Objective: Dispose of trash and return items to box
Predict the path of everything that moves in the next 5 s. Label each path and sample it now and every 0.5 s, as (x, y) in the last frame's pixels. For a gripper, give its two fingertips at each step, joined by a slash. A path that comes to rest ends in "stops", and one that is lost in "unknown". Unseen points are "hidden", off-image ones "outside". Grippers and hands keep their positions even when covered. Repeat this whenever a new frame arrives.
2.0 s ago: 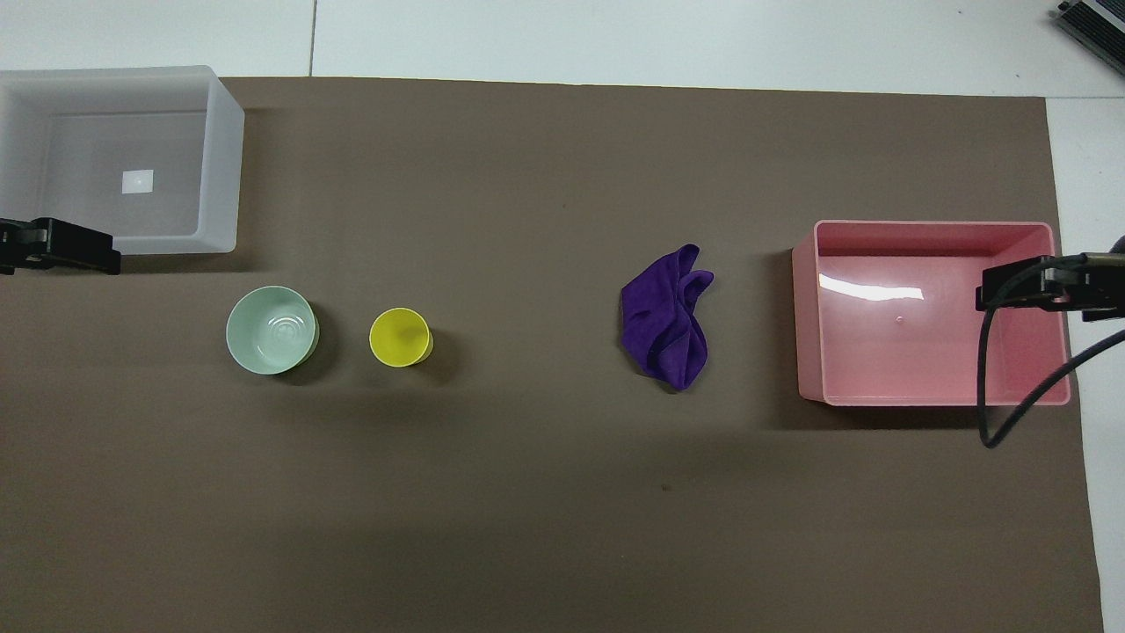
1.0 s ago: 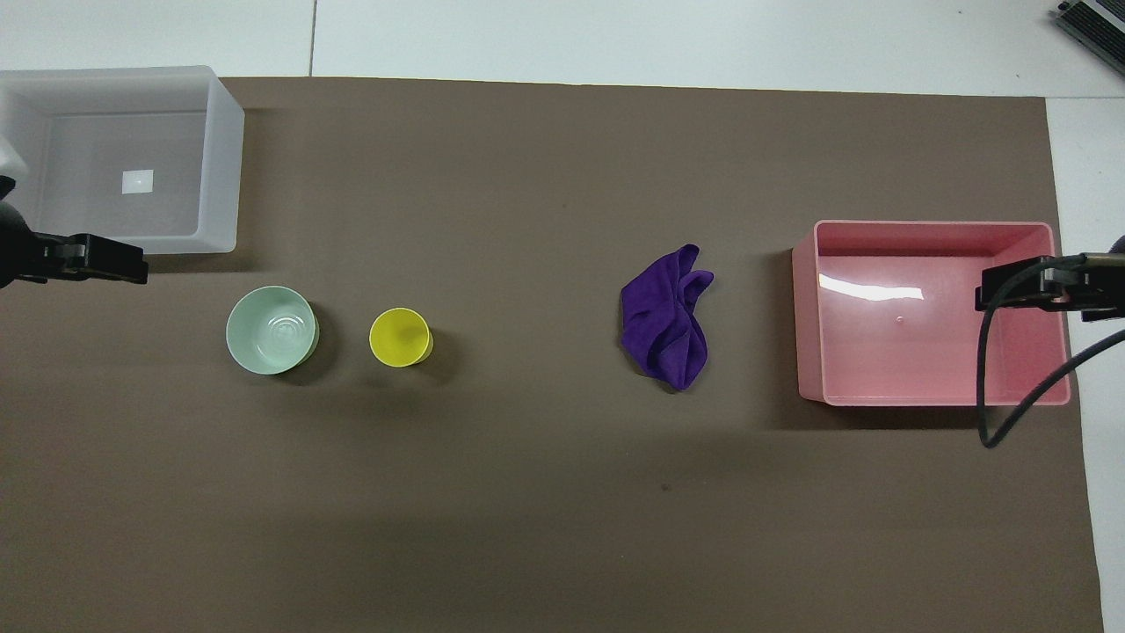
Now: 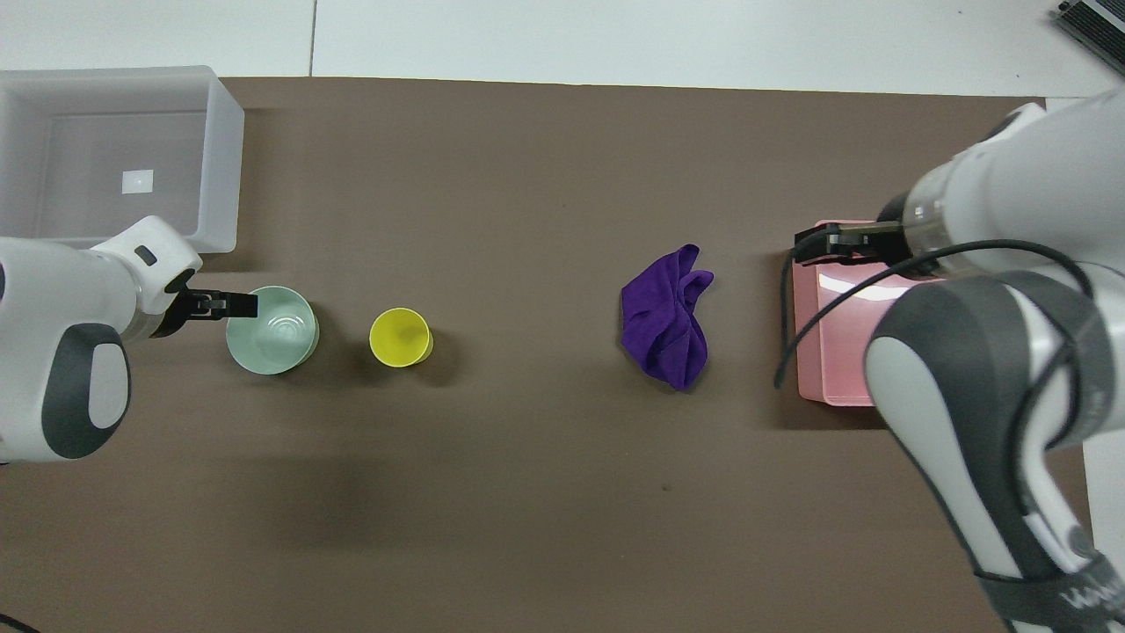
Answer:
pale green bowl: (272, 331) (272, 331) (283, 325) (210, 253) (155, 177) (130, 150) (139, 166) stops
purple cloth: (666, 318) (666, 318) (666, 318) (671, 313) (687, 302) (790, 264) (907, 269) (929, 314) (906, 325) (895, 325) (895, 325)
robot's left gripper: (249, 305)/(182, 305) (281, 327)/(237, 326) (247, 320)/(245, 320) (177, 259)/(175, 259) (116, 177)/(114, 177) (95, 159)/(93, 159) (109, 179)/(108, 179) (120, 164)/(78, 167) (142, 160)/(68, 156) (280, 254)/(207, 247) (387, 314)/(322, 305)
robot's right gripper: (870, 255)/(787, 255) (742, 265)/(676, 268) (695, 299)/(636, 305) (676, 313)/(649, 315) (666, 296)/(659, 295) (781, 256)/(773, 254) (930, 278)/(922, 277) (916, 311)/(909, 311) (907, 320)/(887, 318) (921, 288)/(857, 285) (941, 280)/(864, 271)

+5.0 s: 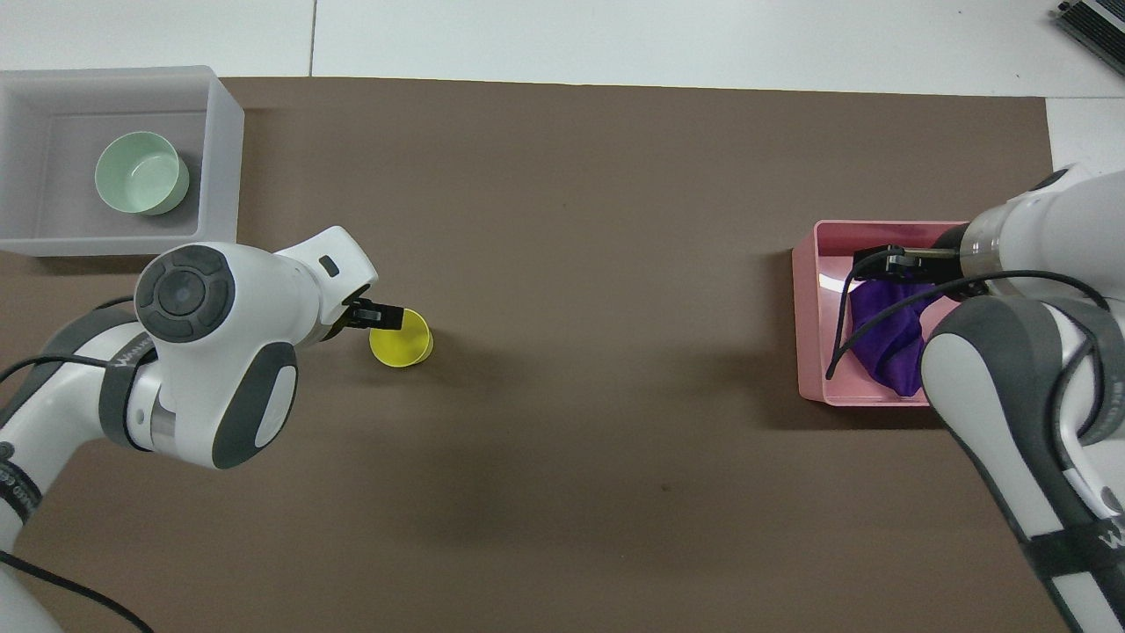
yellow cup: (401, 338) (401, 338) (378, 322) (241, 237) (131, 179) (105, 165) (126, 168) stops
robot's left gripper: (383, 311)/(317, 302) (396, 336)/(362, 330) (359, 319)/(357, 319) (224, 238)/(221, 238) (78, 176)/(75, 176) (77, 167)/(74, 167) (107, 173)/(104, 173) (125, 172)/(89, 176) (144, 152)/(69, 149) (214, 213)/(130, 205) (146, 252)/(46, 242)
robot's right gripper: (936, 280)/(861, 272) (1040, 282)/(945, 270) (1101, 300)/(999, 287) (1098, 301)/(996, 292) stops

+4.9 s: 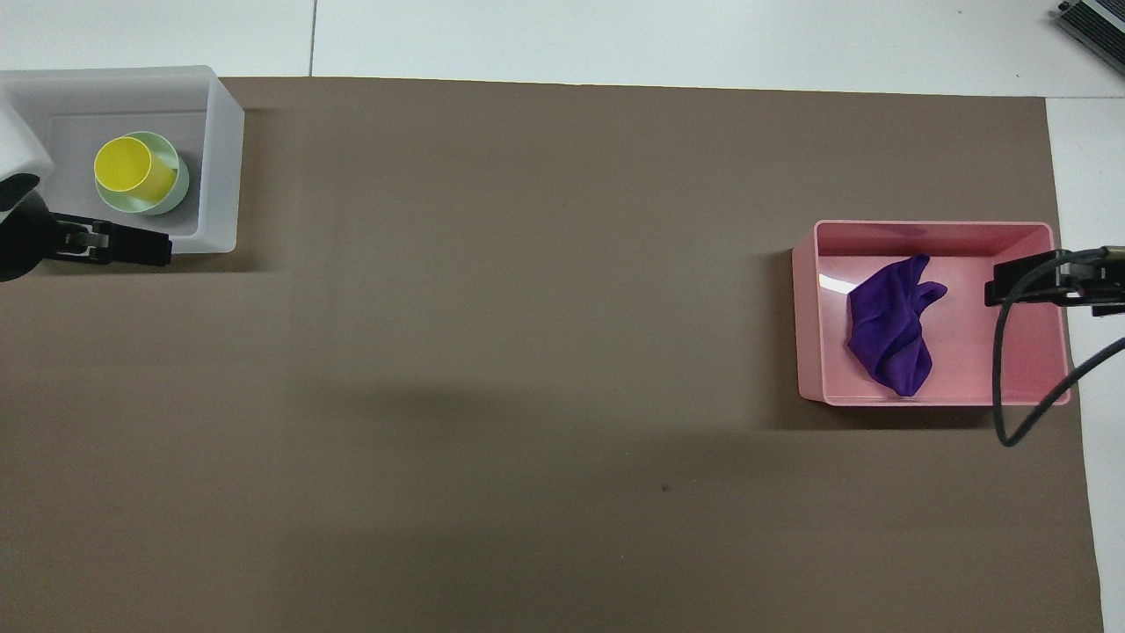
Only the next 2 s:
robot's left gripper: (162, 249)/(65, 239) (124, 264)/(19, 254) (128, 271)/(25, 261) (120, 269)/(15, 266) unknown

